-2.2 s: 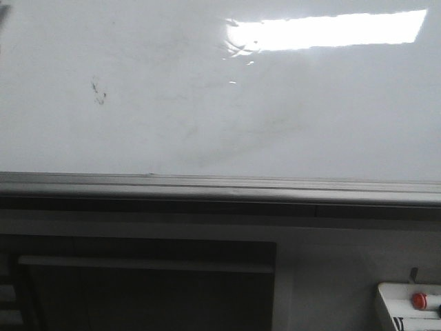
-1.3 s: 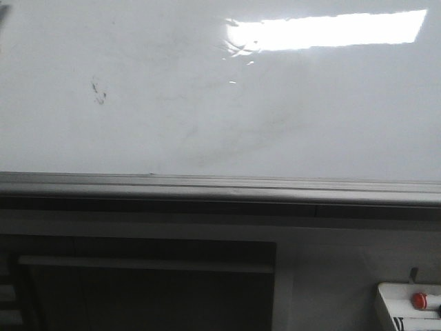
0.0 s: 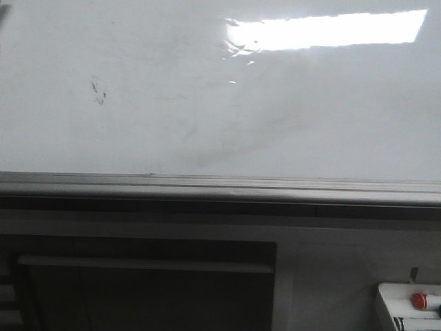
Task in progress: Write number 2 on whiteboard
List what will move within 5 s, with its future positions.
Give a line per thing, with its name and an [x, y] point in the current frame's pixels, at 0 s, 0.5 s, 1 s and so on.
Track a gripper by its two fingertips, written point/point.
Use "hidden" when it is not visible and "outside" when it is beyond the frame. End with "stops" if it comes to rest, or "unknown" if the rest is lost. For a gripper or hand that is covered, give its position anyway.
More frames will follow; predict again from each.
black marker with taped red piece: [1, 15] [1, 15] [1, 15] [1, 15] [1, 15] [1, 16] [5, 20] [28, 17] [66, 17] [80, 17] [99, 6]
left gripper: outside outside outside outside outside outside outside outside [19, 44]/[16, 8] [31, 41]/[29, 7] [50, 26]/[47, 1]
right gripper: outside outside outside outside outside outside outside outside [306, 12]/[289, 8] [138, 15]/[119, 1] [142, 11]/[125, 0]

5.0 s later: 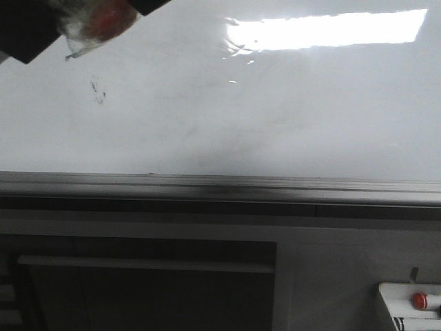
black marker with taped red piece: [99, 6] [102, 3] [121, 0] [234, 0] [348, 0] [324, 0] [210, 1] [211, 3] [218, 12] [245, 33] [254, 42]
left gripper: [50, 26]/[47, 1] [43, 21]/[39, 1] [7, 3]/[0, 0] outside outside outside outside outside outside outside outside
right gripper: [142, 11]/[125, 0] [140, 6]/[127, 0] outside outside outside outside outside outside [252, 6]/[233, 0] [278, 23]/[254, 13] [288, 32]/[262, 22]

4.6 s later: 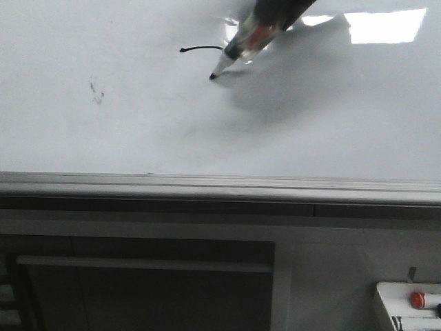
black marker with taped red piece: [252, 37] [255, 43] [258, 50] [258, 34] [258, 19] [258, 4] [258, 3] [219, 2] [43, 3] [8, 15] [1, 18]
left gripper: outside outside outside outside outside [256, 41]/[247, 10] [256, 37]/[246, 7] [215, 33]/[206, 5] [39, 24]/[31, 1] outside outside
right gripper: [284, 27]/[259, 17] [288, 33]/[263, 23] [293, 40]/[267, 30] outside outside outside outside outside outside outside outside

